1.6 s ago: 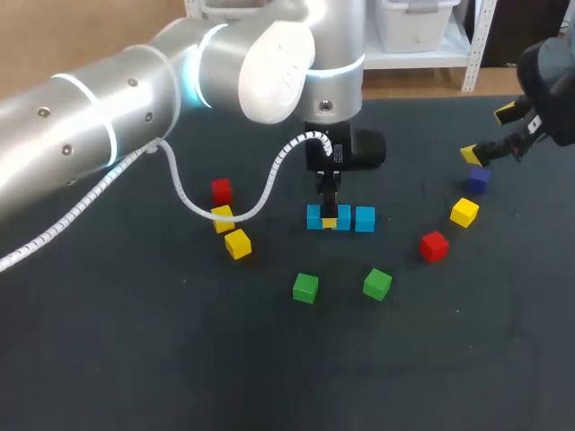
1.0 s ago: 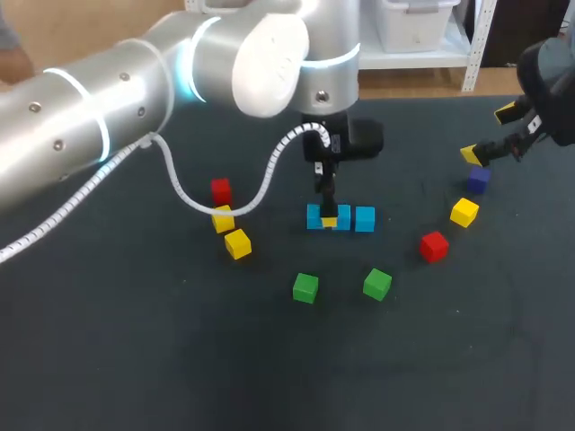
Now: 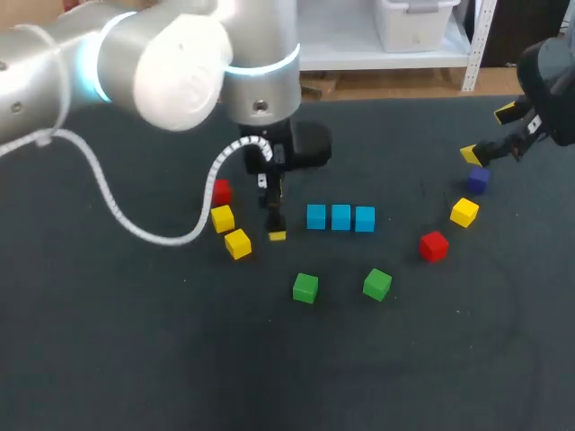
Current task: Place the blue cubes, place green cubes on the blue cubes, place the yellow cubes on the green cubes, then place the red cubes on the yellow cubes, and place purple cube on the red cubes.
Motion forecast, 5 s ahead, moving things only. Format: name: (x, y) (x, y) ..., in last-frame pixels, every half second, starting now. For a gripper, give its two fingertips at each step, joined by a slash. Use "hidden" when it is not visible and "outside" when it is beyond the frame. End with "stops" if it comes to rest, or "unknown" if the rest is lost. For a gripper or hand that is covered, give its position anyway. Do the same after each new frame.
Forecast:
green cube: (305, 288) (305, 288) (305, 288) (305, 288) (305, 288) (305, 274) (303, 252) (315, 235) (328, 221) (327, 215) (328, 212)
robot's left gripper: (276, 194)/(278, 234) (283, 241)/(276, 287) (296, 262)/(286, 312) (311, 261)/(299, 306) (309, 262)/(301, 302) (299, 262)/(298, 277) (291, 248)/(290, 263) (306, 221)/(309, 236) (321, 211)/(323, 227) (321, 205)/(322, 221) (323, 204)/(324, 219)

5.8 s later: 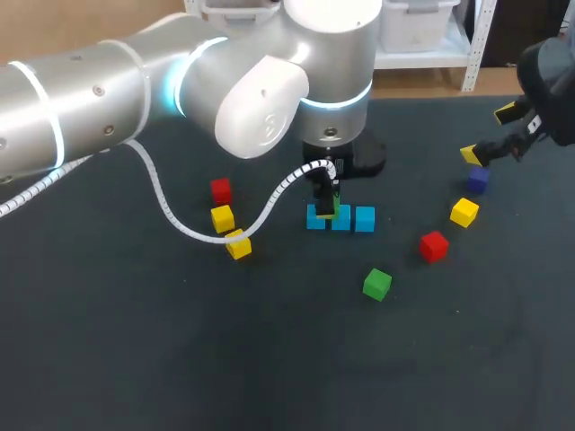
robot's left gripper: (322, 198)/(323, 213) (320, 198)/(321, 213) (320, 197)/(322, 212) (319, 197)/(321, 216) (320, 183)/(325, 226) (323, 194)/(325, 212) (325, 196)/(327, 210) stops

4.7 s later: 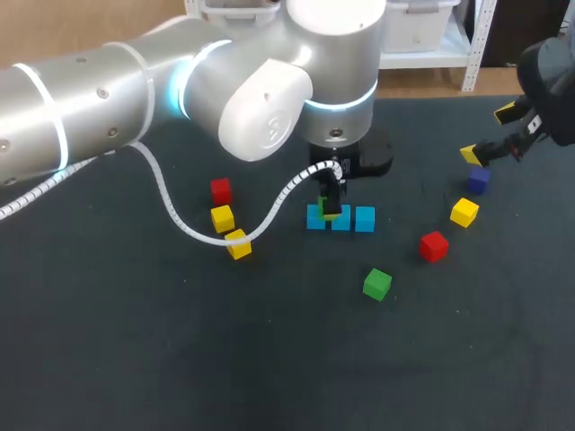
robot's left gripper: (329, 197)/(331, 212) (328, 196)/(330, 212) (327, 196)/(328, 213) (328, 196)/(329, 215) (321, 171)/(330, 213) (275, 140)/(290, 182) (209, 132)/(240, 166) (150, 133)/(190, 162) (105, 125)/(151, 147) (102, 124)/(150, 143) (103, 124)/(152, 142)

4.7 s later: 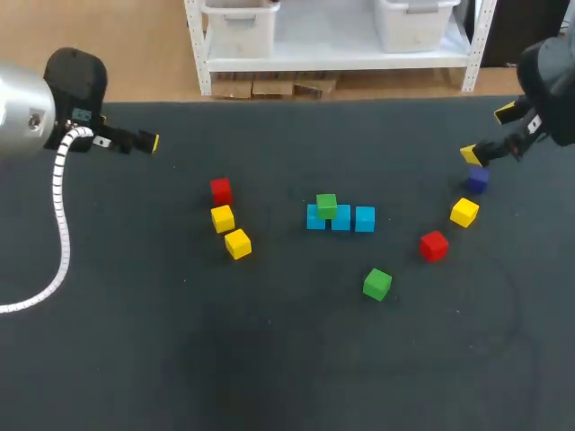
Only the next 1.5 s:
robot's right gripper: (468, 155)/(500, 120) (469, 161)/(499, 123) (480, 128)/(493, 77) outside

